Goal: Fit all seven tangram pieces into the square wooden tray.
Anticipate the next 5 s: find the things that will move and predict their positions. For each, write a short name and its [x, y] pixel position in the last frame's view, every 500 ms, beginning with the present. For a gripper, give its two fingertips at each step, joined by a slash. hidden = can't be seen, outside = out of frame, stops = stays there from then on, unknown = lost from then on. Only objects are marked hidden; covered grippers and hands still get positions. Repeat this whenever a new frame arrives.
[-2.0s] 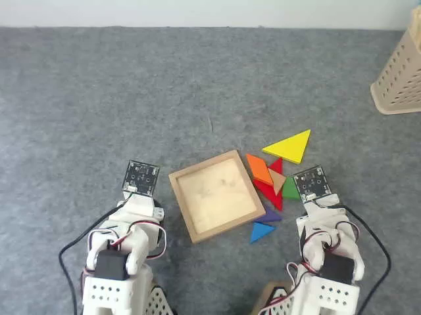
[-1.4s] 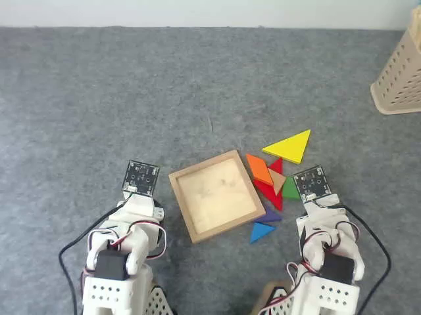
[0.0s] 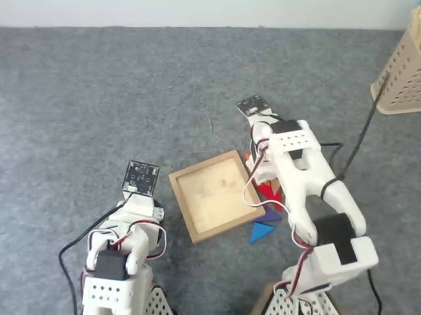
orange parallelogram: [259, 169] [248, 163] stops
small tan triangle: [276, 181] [265, 186] [272, 185] [279, 178] [296, 173] [305, 171] stops
green square: hidden hidden [294, 188] [294, 189] [301, 191] [306, 192] [306, 192] [306, 192] [309, 193] stops
right gripper: [264, 170]/[270, 167] [255, 175]/[260, 172] [276, 173]/[282, 171] [276, 175]/[282, 173] [287, 176]/[293, 175] [277, 172]/[283, 170] [257, 172]/[267, 168] [249, 176]/[264, 169] [256, 179]/[277, 172] [263, 181]/[288, 175] [261, 179]/[287, 173]

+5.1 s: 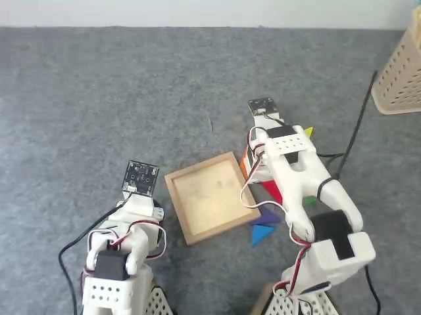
large red triangle: [276, 183] [274, 183] [275, 183] [280, 188] [284, 192] [284, 191] [280, 189] [256, 190] [232, 192] [212, 193] [208, 196]
right gripper: [261, 179]/[287, 173] [259, 176]/[287, 171] [262, 172]/[290, 169] [273, 168]/[296, 166] [278, 165]/[299, 161] [266, 188]/[289, 178] [267, 193]/[287, 183] [244, 192]/[263, 183] [222, 191]/[239, 183] [204, 191]/[220, 183] [202, 192]/[219, 184]

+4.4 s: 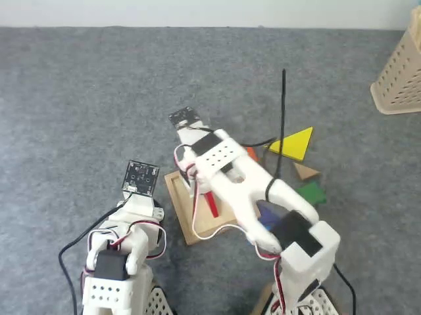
square wooden tray: [212, 198] [212, 198] [212, 198] [212, 198] [212, 198] [215, 198] [225, 195] [235, 192] [237, 192] [232, 193] [228, 195]
large red triangle: [213, 193] [209, 195] [205, 198] [200, 201] [196, 201] [216, 183] [223, 185] [229, 186] [226, 189] [217, 191] [209, 195]
orange parallelogram: [248, 162] [248, 162] [248, 162] [248, 162] [248, 162] [250, 162] [262, 162] [274, 162] [279, 162] stops
right gripper: [204, 190]/[220, 182] [202, 192]/[219, 184] [200, 194]/[218, 185] [196, 197]/[214, 187] [193, 198]/[211, 188] [219, 181]/[236, 175] [222, 183]/[237, 177] [225, 185]/[238, 180] [228, 184]/[239, 180] [231, 181]/[239, 178] [229, 184]/[235, 181]

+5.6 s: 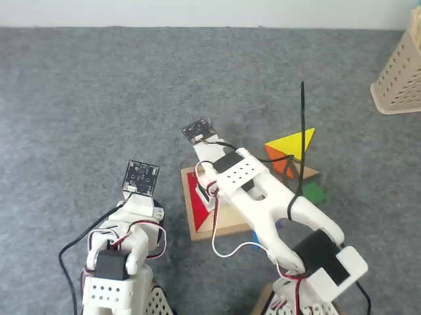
large yellow triangle: [294, 144] [294, 144] [294, 144] [294, 144] [294, 144] [294, 150] [293, 156] [294, 162] [300, 167] [306, 172] [309, 171]
orange parallelogram: [280, 161] [280, 161] [280, 161] [280, 161] [280, 161] [279, 168] [279, 174] [279, 180] [281, 185] [282, 191] [283, 192]
small tan triangle: [305, 171] [305, 171] [305, 171] [305, 171] [305, 171] hidden hidden hidden hidden [305, 186] [307, 186]
green square: [311, 194] [311, 194] [311, 194] [311, 194] [311, 194] [311, 195] [311, 195] [312, 196] [314, 199] [316, 201] [316, 201]
right gripper: [216, 196]/[222, 193] [264, 151]/[278, 151] [282, 142]/[312, 148] [283, 143]/[311, 150] [283, 144]/[310, 151] [282, 148]/[310, 155] [282, 152]/[311, 160] [283, 156]/[312, 164] [289, 162]/[318, 166] [296, 168]/[324, 169] [297, 169]/[324, 166]

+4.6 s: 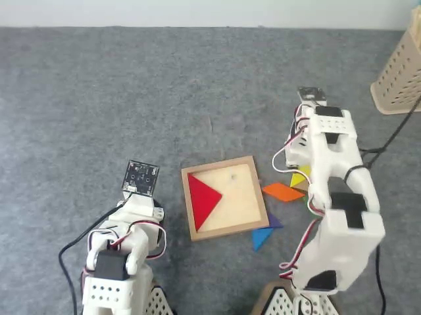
large yellow triangle: [307, 173] [309, 170] [311, 167] [312, 167] [314, 167] [314, 167] [315, 164] [311, 160] [294, 158] [267, 163] [239, 169]
right gripper: [297, 169]/[325, 169] [296, 169]/[324, 166] [295, 170]/[322, 162] [297, 166]/[322, 159] [298, 165]/[322, 159] [299, 165]/[322, 158] [301, 160]/[321, 154] [298, 156]/[318, 151] [282, 152]/[303, 150] [256, 156]/[276, 157] [230, 160]/[250, 164]

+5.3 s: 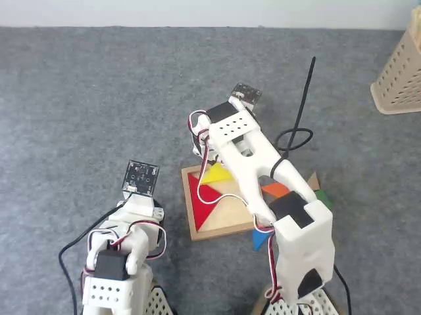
square wooden tray: [226, 198] [226, 198] [226, 198] [226, 198] [226, 198] [226, 198] [226, 198] [226, 198] [226, 198] [226, 195] [230, 181]
large red triangle: [203, 199] [203, 199] [203, 199] [203, 199] [203, 199] [203, 199] [203, 199] [203, 199] [203, 199] [204, 196] [208, 180]
large yellow triangle: [223, 172] [226, 174] [228, 176] [229, 177] [231, 178] [230, 179] [228, 179] [221, 177] [220, 177] [221, 174] [226, 160]
right gripper: [215, 162]/[234, 168] [219, 152]/[239, 154] [224, 141]/[244, 139] [231, 150]/[246, 147] [239, 159]/[248, 156] [247, 158]/[253, 156] [251, 168]/[257, 166] [245, 172]/[251, 169] [249, 164]/[255, 162] [250, 174]/[256, 172] [261, 160]/[267, 159]

